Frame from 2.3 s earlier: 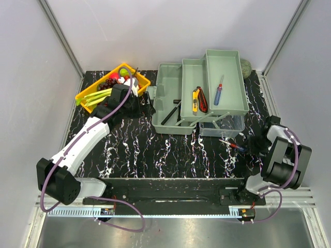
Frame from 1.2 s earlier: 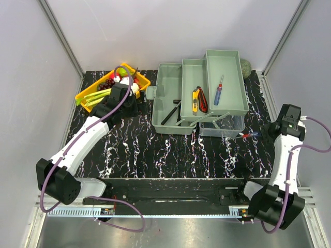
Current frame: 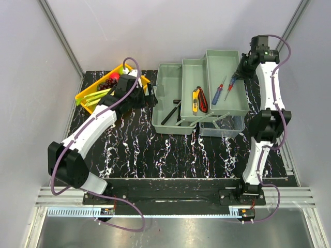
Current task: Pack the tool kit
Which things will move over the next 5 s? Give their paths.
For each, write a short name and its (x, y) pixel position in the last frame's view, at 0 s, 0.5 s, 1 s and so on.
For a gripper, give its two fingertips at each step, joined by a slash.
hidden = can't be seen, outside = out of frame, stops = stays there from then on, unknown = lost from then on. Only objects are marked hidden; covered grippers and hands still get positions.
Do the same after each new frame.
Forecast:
blue and red screwdriver: (231, 87) (234, 89) (238, 88) (239, 88) (239, 88) (239, 88) (239, 88) (236, 89) (230, 87) stops
green toolbox with clear lid: (200, 93) (200, 93) (200, 93) (200, 93) (200, 93) (200, 93) (200, 93) (199, 93) (200, 92) (206, 92) (209, 92)
blue and red screwdriver: (219, 91) (222, 92) (223, 92) (224, 92) (226, 94) (230, 94) (230, 94) (226, 94) (220, 92) (221, 93) (224, 93)
red and black utility knife: (202, 100) (202, 100) (202, 100) (202, 100) (202, 100) (202, 100) (201, 100) (199, 99) (195, 97) hidden hidden
black-handled hammer: (173, 111) (173, 111) (173, 111) (173, 111) (173, 111) (173, 111) (173, 111) (172, 111) (173, 111) (179, 112) (185, 115)
robot's left gripper: (140, 104)/(157, 102) (143, 106)/(159, 105) (141, 106)/(157, 107) (141, 106)/(156, 106) (143, 107)/(158, 106) (144, 108)/(158, 104) (146, 107)/(159, 102) (147, 105)/(159, 101) (152, 114)/(163, 111) (162, 117)/(169, 115) (167, 123)/(173, 121)
robot's right gripper: (236, 78)/(236, 78) (230, 79)/(236, 80) (239, 65)/(254, 71) (249, 102)/(260, 111) (242, 107)/(249, 113) (241, 112)/(244, 115) (240, 114)/(241, 115) (243, 111)/(244, 112) (245, 104)/(246, 105) (248, 94)/(250, 94) (245, 86)/(246, 86)

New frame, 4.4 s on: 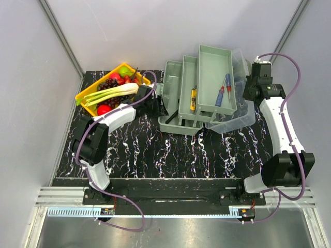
green toolbox with clear lid: (206, 91) (208, 92) (206, 92) (203, 90) (199, 89) (196, 90) (193, 92) (190, 95) (188, 97) stops
black-handled hammer: (178, 111) (184, 115) (186, 116) (186, 116) (186, 116) (186, 116) hidden hidden hidden hidden hidden
robot's left gripper: (161, 116)/(168, 114) (166, 123)/(173, 121) (169, 124)/(176, 122) (169, 124)/(179, 121) (161, 118)/(173, 113) (153, 117)/(165, 110) (145, 119)/(157, 112) (138, 121)/(149, 112) (139, 114)/(148, 107) (146, 115)/(151, 109) (156, 110)/(160, 104)
robot's right gripper: (248, 96)/(249, 96) (245, 87)/(246, 87) (233, 81)/(234, 81) (219, 79)/(221, 79) (211, 80)/(212, 80) (201, 82)/(202, 82) (176, 87)/(179, 86) (160, 87)/(171, 86) (194, 106)/(215, 105) (207, 108)/(225, 112) (198, 106)/(214, 111)

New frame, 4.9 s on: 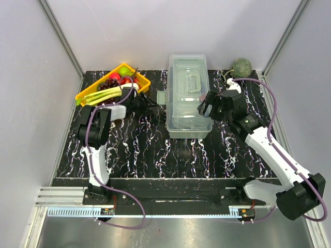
robot's left gripper: (154, 111)/(158, 105) (161, 101)/(163, 95) (162, 101)/(164, 92) (167, 102)/(165, 91) (166, 102)/(164, 92) (166, 99)/(165, 90) (164, 97)/(165, 89) (164, 94)/(165, 88) (170, 84)/(172, 80) (157, 79)/(166, 73) (152, 92)/(159, 87)
robot's right gripper: (199, 108)/(216, 112) (198, 105)/(213, 110) (198, 106)/(213, 111) (198, 106)/(213, 111) (198, 107)/(213, 112) (199, 108)/(213, 113) (200, 108)/(214, 113) (199, 107)/(214, 112) (199, 107)/(213, 112) (199, 106)/(214, 111) (204, 99)/(215, 101)

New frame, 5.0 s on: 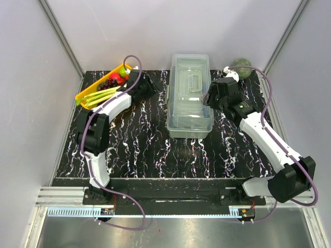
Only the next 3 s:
robot's left gripper: (152, 95)/(159, 90) (156, 96)/(161, 93) (162, 98)/(167, 96) (168, 99)/(172, 96) (169, 100)/(173, 97) (140, 93)/(154, 86) (106, 124)/(123, 121)
robot's right gripper: (205, 99)/(214, 101) (208, 100)/(214, 101) (207, 99)/(213, 100) (208, 98)/(213, 99) (209, 98)/(213, 99) (219, 95)/(239, 100) (261, 122)/(283, 130)

